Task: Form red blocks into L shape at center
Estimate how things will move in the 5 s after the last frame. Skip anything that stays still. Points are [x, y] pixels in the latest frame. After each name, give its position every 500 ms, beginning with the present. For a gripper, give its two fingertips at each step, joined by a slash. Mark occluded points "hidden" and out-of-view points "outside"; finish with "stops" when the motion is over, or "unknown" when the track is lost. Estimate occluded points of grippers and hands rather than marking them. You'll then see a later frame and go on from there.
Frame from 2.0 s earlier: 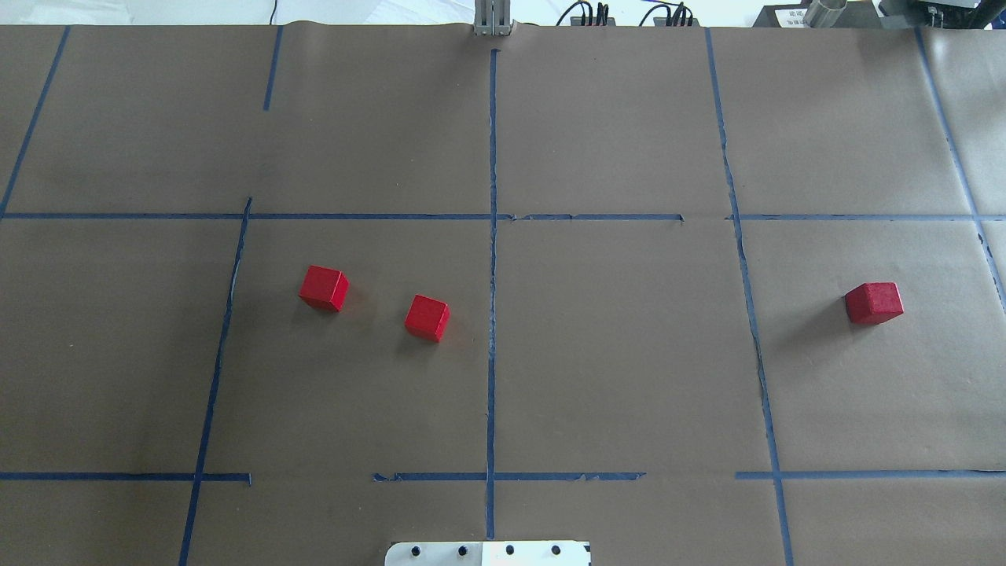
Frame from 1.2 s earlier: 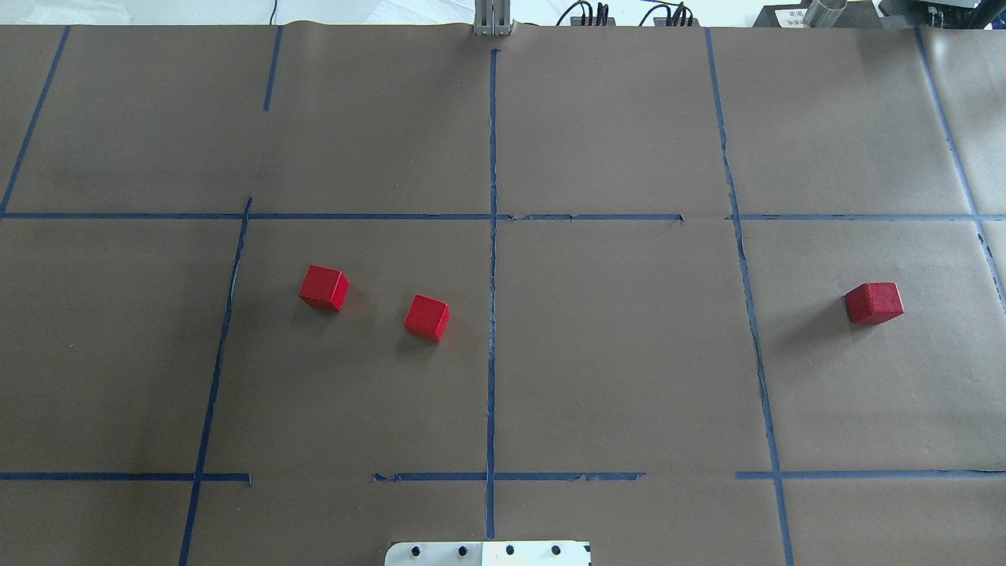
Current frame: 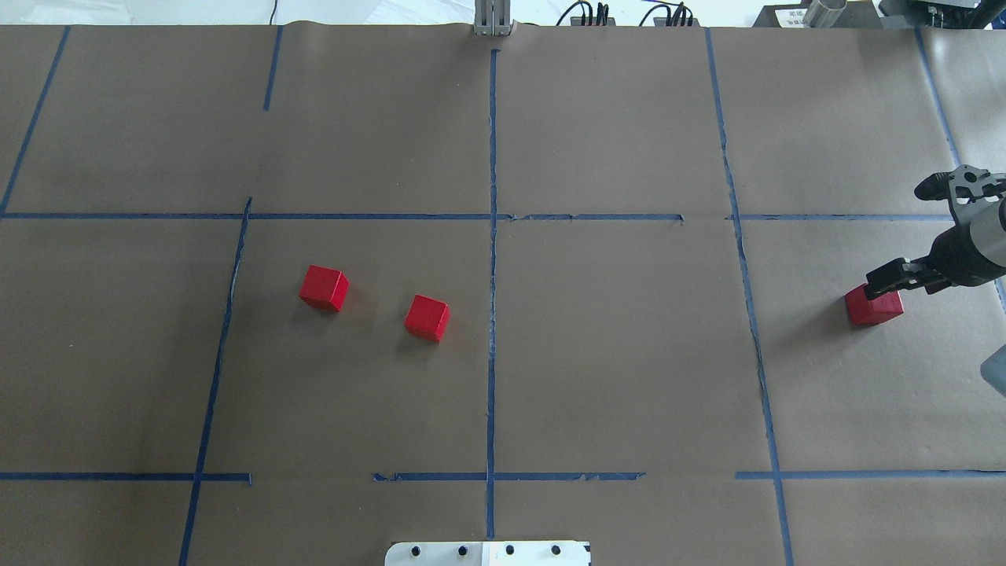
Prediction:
red cube: [874, 303] [874, 303] [868, 300] [812, 281] [679, 256] [536, 280] [489, 305] stops
robot's right gripper: [864, 297]/[919, 292] [845, 316]/[898, 308] [841, 315]/[880, 308] [796, 285]/[828, 279] [653, 267]/[688, 264] [519, 288]/[554, 290] [470, 314]/[504, 317] [469, 323]/[502, 325] [464, 320]/[505, 323] [473, 259]/[533, 263] [622, 151]/[682, 146]

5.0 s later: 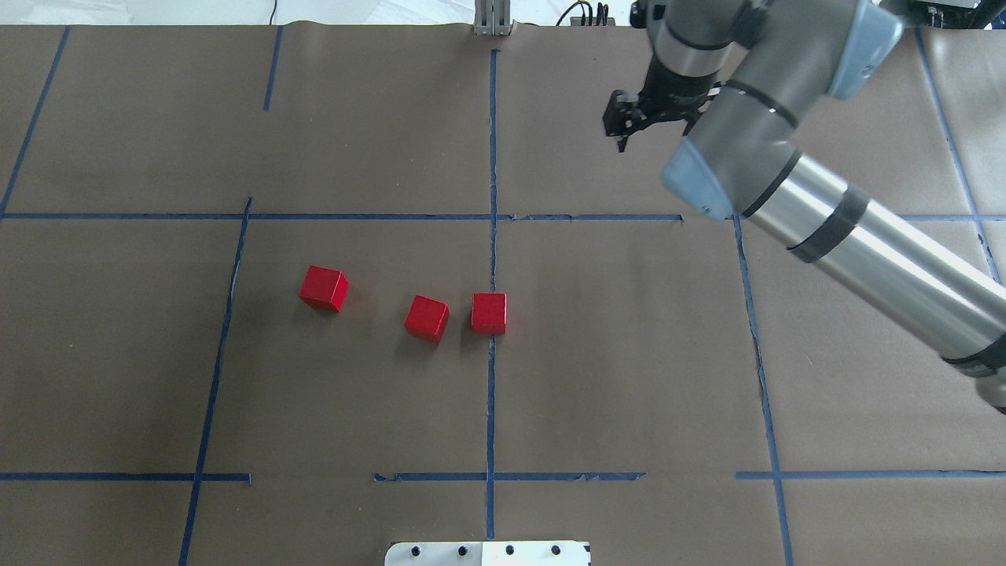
red cube: [428, 318] [428, 318] [428, 318] [428, 318] [428, 318] [428, 318] [428, 318] [426, 318] [419, 298] [436, 264] [463, 260]
robot's left gripper: outside outside outside [166, 225]/[227, 232] [325, 287]/[388, 290] [389, 313]/[449, 314] [402, 315]/[458, 317] [407, 322]/[453, 324] [409, 312]/[443, 314] [412, 266]/[446, 266] [457, 259]/[490, 260]
robot's right gripper: [622, 151]/[682, 146] [852, 119]/[909, 104] outside outside outside outside outside stops

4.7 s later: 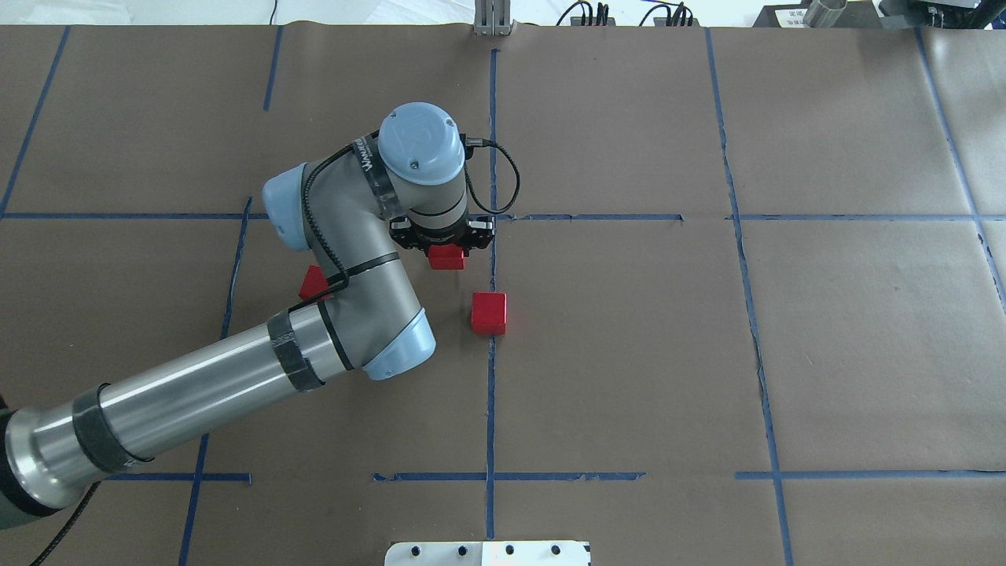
red cube: [446, 250] [471, 265] [487, 276] stops
robot's left gripper: [430, 256]/[464, 256] [464, 268]/[497, 269] [471, 280]/[505, 281] [473, 285]/[507, 286] [473, 287]/[506, 289] [474, 287]/[507, 289] [475, 287]/[508, 289] [473, 287]/[510, 289] [470, 288]/[515, 291] [433, 253]/[491, 255] [313, 234]/[372, 242]

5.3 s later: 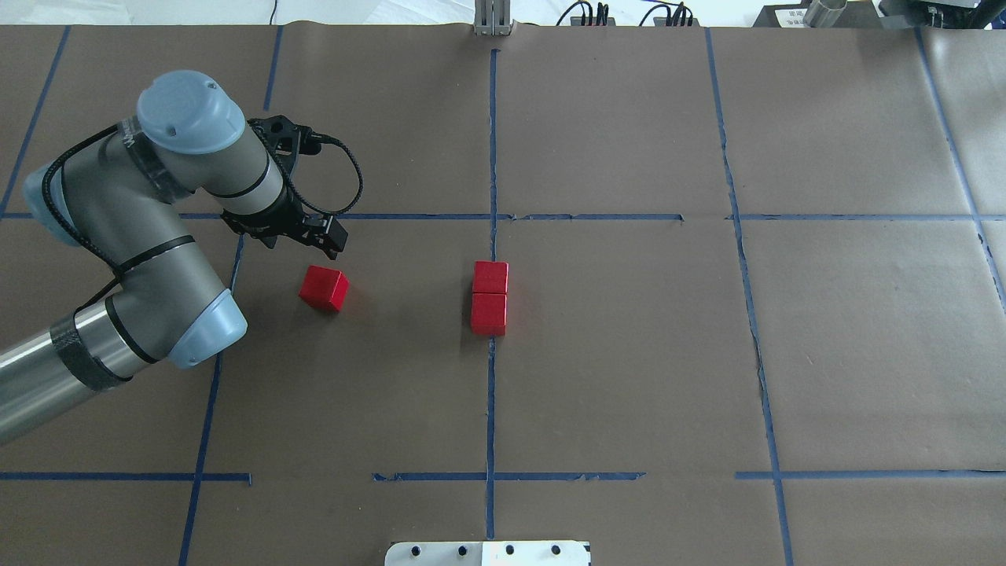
red cube: [324, 288] [324, 288] [324, 288] [328, 289] [335, 291] [341, 289] [347, 288] [359, 265] [378, 255] [401, 252] [434, 250]
robot's left gripper: [278, 246]/[335, 256] [290, 270]/[346, 279] [303, 295]/[358, 303] [310, 300]/[359, 308] [322, 298]/[362, 304] [327, 291]/[367, 296] [331, 288]/[368, 292] [349, 267]/[383, 266] [363, 267]/[396, 253] [390, 272]/[409, 242] [429, 275]/[435, 242]

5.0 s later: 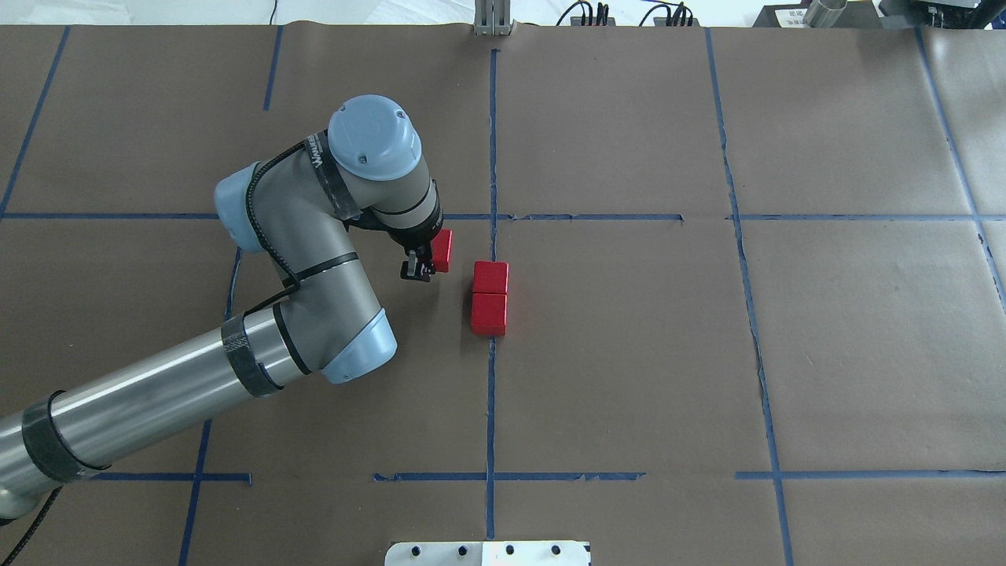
red cube: [434, 250] [450, 272] stops
robot's left gripper: [429, 275]/[435, 242] [445, 297]/[450, 265] [449, 306]/[454, 274] [449, 302]/[454, 270] [449, 302]/[454, 269] [450, 301]/[455, 269] [451, 302]/[456, 267] [451, 304]/[461, 258] [428, 292]/[456, 239] [301, 284]/[364, 252] [125, 227]/[194, 235]

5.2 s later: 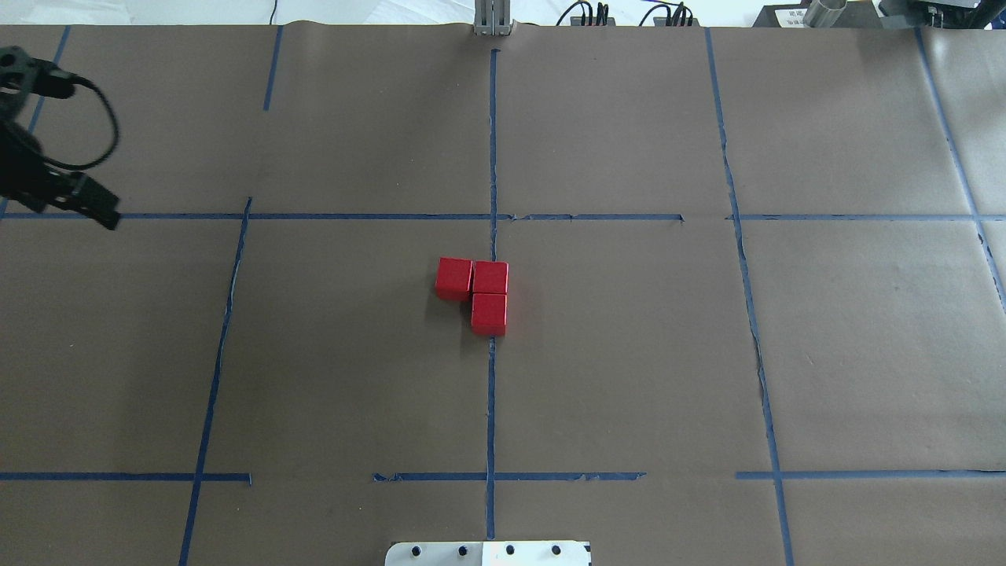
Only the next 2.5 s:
robot's left gripper: [41, 210]/[109, 226] outside outside outside outside outside

